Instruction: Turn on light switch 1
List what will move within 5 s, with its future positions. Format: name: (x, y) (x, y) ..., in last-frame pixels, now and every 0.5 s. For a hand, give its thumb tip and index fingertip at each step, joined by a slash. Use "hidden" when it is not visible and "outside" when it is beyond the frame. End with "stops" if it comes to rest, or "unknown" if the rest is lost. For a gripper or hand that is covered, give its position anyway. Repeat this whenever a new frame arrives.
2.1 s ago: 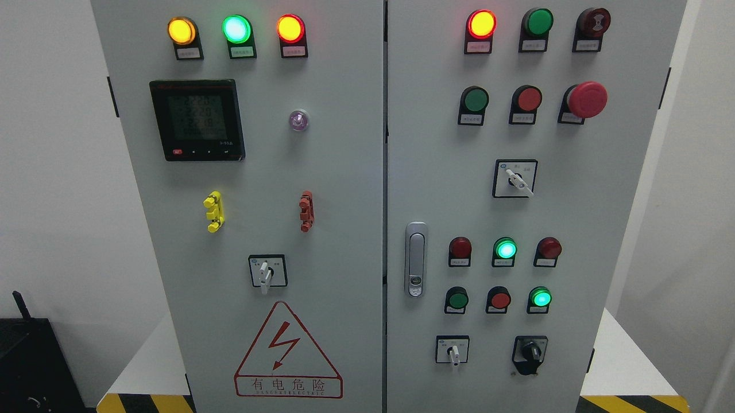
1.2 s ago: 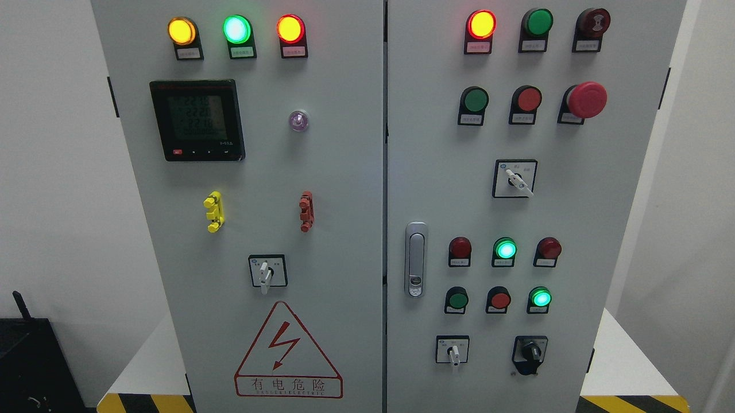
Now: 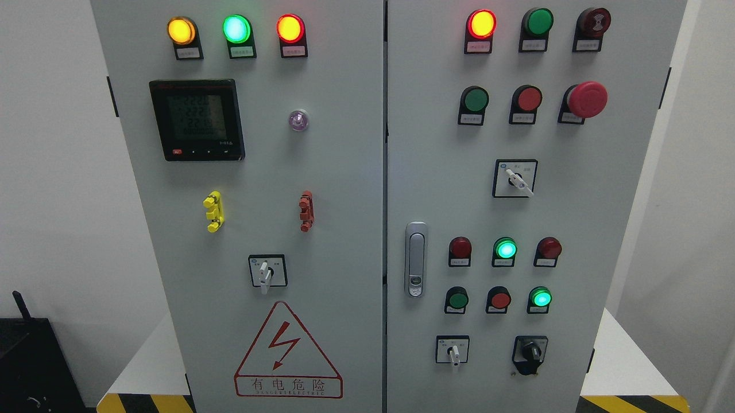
grey robot hand: outside outside outside (243, 380)/(243, 374) (249, 347)/(242, 346) (252, 332)/(240, 337) (260, 323)/(246, 330) (267, 312)/(250, 317) (269, 301)/(252, 306) (270, 294)/(252, 299) (271, 289)/(252, 295)

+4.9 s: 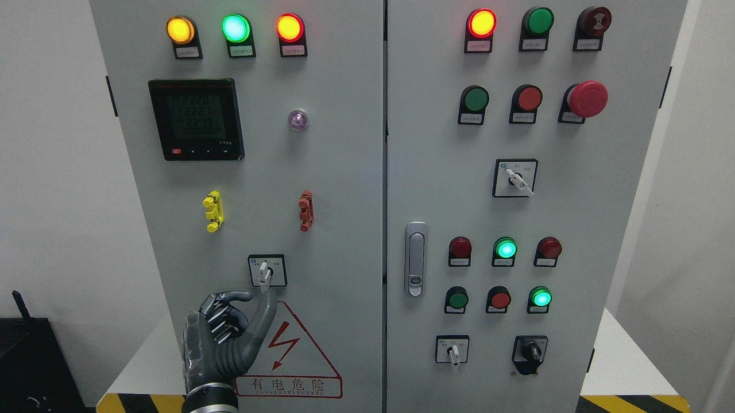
grey robot hand: (271, 290)/(252, 296) (271, 287)/(252, 293) (272, 286)/(253, 291) (275, 284)/(255, 289) (276, 280)/(256, 288) (277, 278)/(259, 286) (278, 276)/(260, 285) (277, 276)/(260, 285) (276, 275)/(260, 285) stops

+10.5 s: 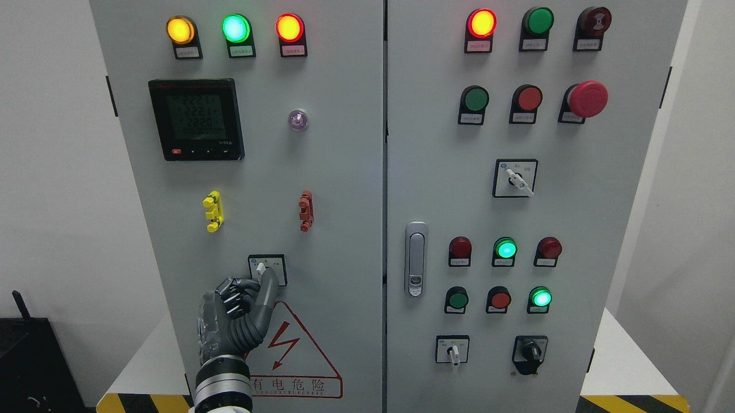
grey robot hand: (269, 270)/(262, 285) (268, 270)/(261, 284) (267, 270)/(261, 284) (265, 269)/(261, 283) (262, 268)/(263, 283) (262, 267)/(263, 284) (264, 266)/(261, 284) (267, 266)/(258, 285) (265, 274)/(254, 292) (257, 297)/(245, 313) (243, 345)/(233, 352)

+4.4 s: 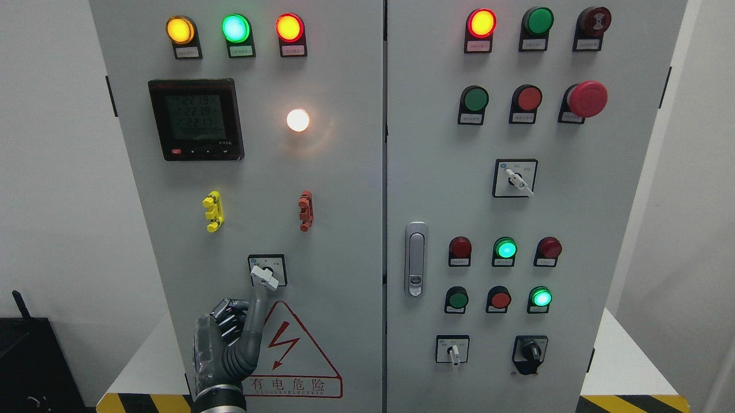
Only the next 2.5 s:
grey robot hand: (260, 286)/(248, 304) (243, 345)/(233, 352) outside outside outside outside

